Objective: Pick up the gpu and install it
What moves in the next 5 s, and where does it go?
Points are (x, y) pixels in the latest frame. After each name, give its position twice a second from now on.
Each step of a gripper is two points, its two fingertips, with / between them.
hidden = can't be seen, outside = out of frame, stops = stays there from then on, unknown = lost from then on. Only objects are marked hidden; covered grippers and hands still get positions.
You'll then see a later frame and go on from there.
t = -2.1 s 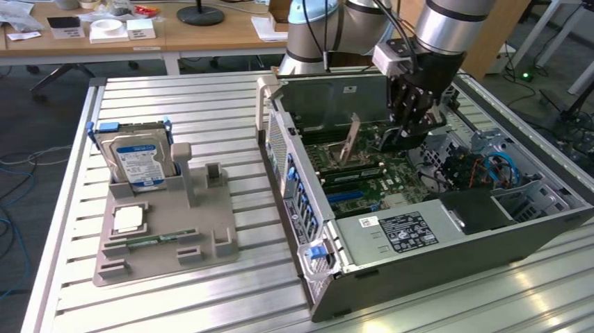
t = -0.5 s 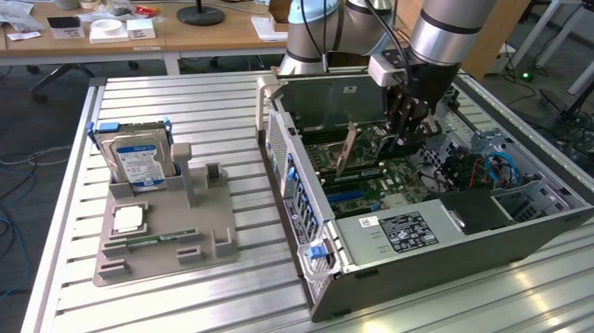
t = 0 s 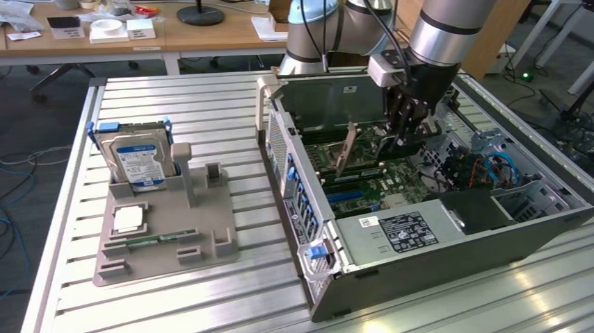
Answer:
graphics card: (384, 145) (384, 146) (383, 147) (382, 148) (380, 150) (378, 153) (375, 155) (373, 157) (371, 159) (368, 161) (366, 163)
gripper: (390, 144)/(394, 150) (390, 144)/(394, 150) (390, 144)/(394, 151) (390, 146)/(394, 152) (388, 148)/(392, 155) (385, 150)/(390, 157) (383, 153)/(388, 159) (381, 155)/(385, 161) (379, 157)/(383, 163) (377, 158)/(381, 165) (373, 160)/(377, 166)

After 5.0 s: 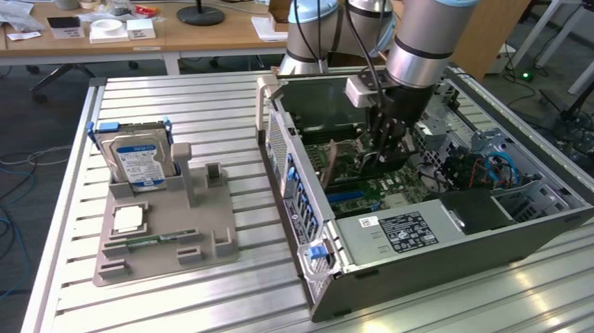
graphics card: (366, 163) (364, 165) (362, 167) (361, 169) (360, 170) (359, 171) (358, 171) (356, 172) stops
gripper: (373, 160)/(377, 166) (371, 161)/(375, 168) (370, 163)/(374, 170) (369, 165)/(373, 172) (369, 166)/(373, 173) (366, 167)/(370, 174) (366, 167)/(370, 174) (365, 168)/(368, 174) stops

